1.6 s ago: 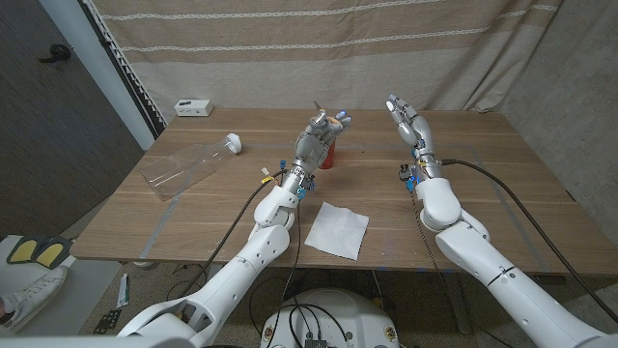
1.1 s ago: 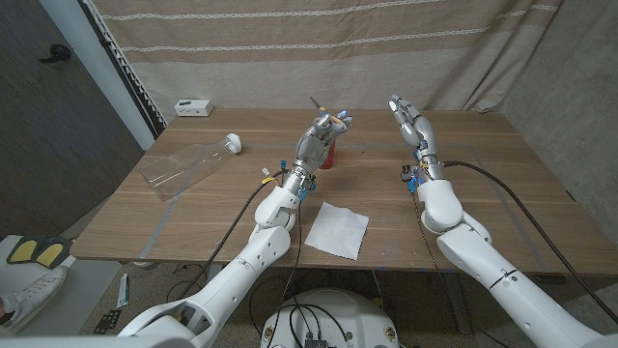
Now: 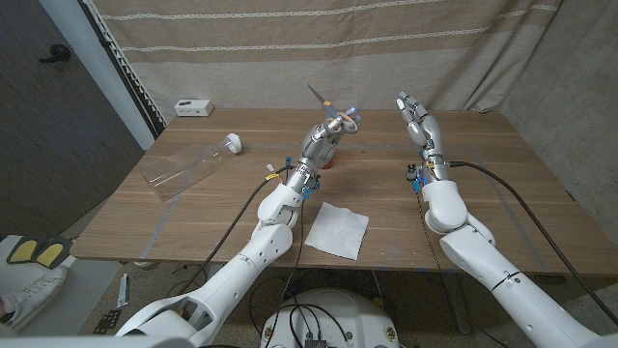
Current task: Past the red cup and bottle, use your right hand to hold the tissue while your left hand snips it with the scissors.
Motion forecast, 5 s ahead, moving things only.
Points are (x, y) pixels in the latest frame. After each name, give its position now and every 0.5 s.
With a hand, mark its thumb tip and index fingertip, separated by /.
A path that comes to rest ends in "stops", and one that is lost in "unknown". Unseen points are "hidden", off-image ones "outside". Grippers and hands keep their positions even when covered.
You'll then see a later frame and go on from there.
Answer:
grey and orange scissors: (334, 109) (334, 107) (332, 105) (325, 102) (317, 102) (313, 103) (308, 104) (305, 104) (303, 103) (300, 100) (297, 96)
left hand: (340, 118)/(353, 108) (340, 117)/(354, 106) (340, 115)/(353, 103) (335, 111)/(348, 96) (340, 117)/(345, 95) (337, 115)/(342, 94) (333, 113)/(338, 92) (329, 110)/(336, 89) (328, 109)/(334, 87) (327, 108)/(332, 89) (326, 107)/(331, 93)
right hand: (399, 101)/(401, 93) (398, 99)/(400, 92) (397, 97)/(399, 90) (396, 92)/(398, 85) (394, 89)/(397, 81) (391, 87)/(394, 79) (389, 86)/(391, 79) (385, 88)/(388, 80) (384, 91)/(387, 83) stops

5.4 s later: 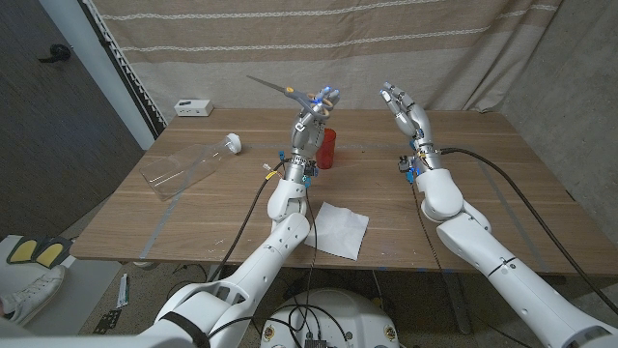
grey and orange scissors: (295, 95) (298, 93) (297, 94) (296, 96) (294, 93) (296, 83) (304, 75) (303, 76) (300, 78) (295, 80) (291, 83)
left hand: (322, 104)/(327, 89) (311, 97)/(325, 83) (306, 94)/(323, 80) (304, 92)/(321, 78) (308, 92)/(320, 77) (318, 94)/(323, 75) (322, 96)/(326, 78) (323, 98)/(326, 86) (322, 101)/(324, 91) (316, 104)/(318, 96) (311, 106)/(312, 97)

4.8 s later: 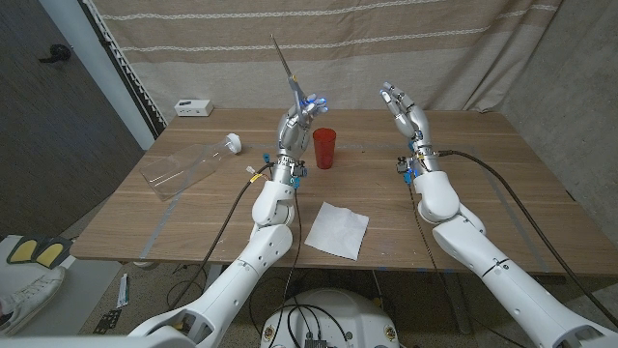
grey and orange scissors: (293, 82) (290, 83) (293, 87) (295, 90) (295, 95) (295, 98) (295, 102) (296, 103) (296, 104) (294, 105) (287, 108)
left hand: (313, 105)/(314, 97) (308, 106)/(310, 99) (309, 112)/(312, 103) (308, 116)/(313, 108) (306, 121)/(312, 112) (305, 120)/(312, 115) (303, 118)/(313, 118) (303, 117)/(313, 119) (302, 116)/(313, 121) (297, 115)/(311, 124) (290, 115)/(308, 126)
right hand: (381, 92)/(384, 84) (384, 89)/(387, 81) (392, 83)/(395, 74) (398, 80)/(402, 72) (401, 78)/(405, 70) (400, 76)/(404, 67) (399, 74)/(403, 65) (400, 71)/(404, 63) (402, 69)/(406, 60) stops

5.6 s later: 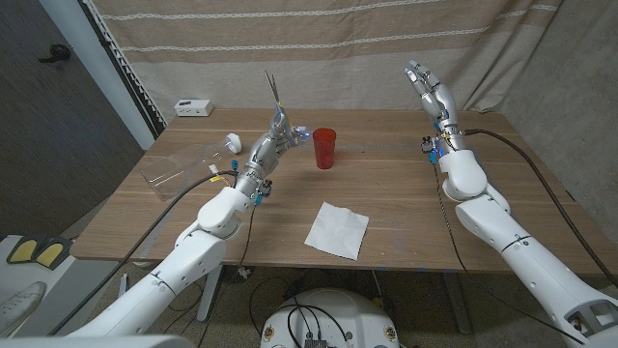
grey and orange scissors: (279, 111) (276, 111) (274, 111) (273, 112) (271, 113) (269, 115) (269, 117) (268, 120) (266, 124) (265, 127) (266, 131)
left hand: (282, 115)/(303, 129) (278, 115)/(301, 129) (274, 114)/(298, 130) (273, 115)/(296, 132) (272, 116)/(294, 135) (272, 117)/(291, 138) (272, 119)/(289, 141) (271, 121)/(286, 145) (270, 124)/(283, 149) (270, 127)/(280, 153) (271, 130)/(279, 157)
right hand: (407, 71)/(410, 62) (407, 70)/(410, 62) (407, 70)/(410, 62) (409, 69)/(413, 61) (412, 67)/(417, 59) (414, 67)/(419, 59) stops

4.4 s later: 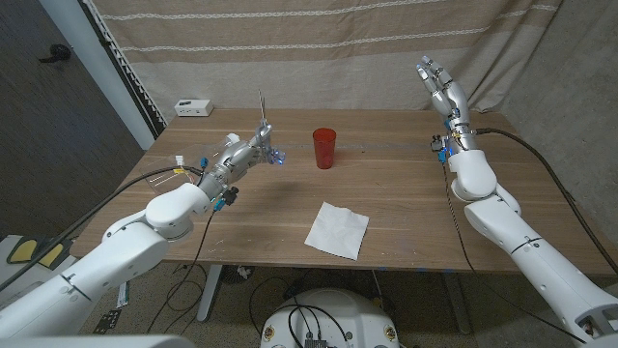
right hand: (418, 67)/(423, 58) (417, 70)/(422, 60) (417, 74)/(422, 63) (416, 77)/(421, 65) (411, 86)/(415, 71) (406, 95)/(410, 78) (401, 104)/(406, 84) (398, 111)/(405, 89) (397, 120)/(400, 98) (393, 127)/(393, 106) (389, 135)/(386, 114)

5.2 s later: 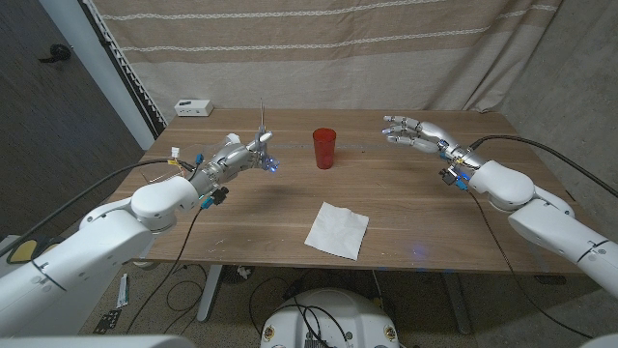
right hand: (387, 139)/(383, 118) (385, 146)/(380, 125) (383, 153)/(378, 131) (382, 158)/(376, 137) (382, 165)/(375, 144) (382, 174)/(373, 153) (382, 183)/(369, 162) (381, 192)/(366, 171) (380, 200)/(363, 177) (377, 206)/(360, 181) (374, 212)/(355, 186)

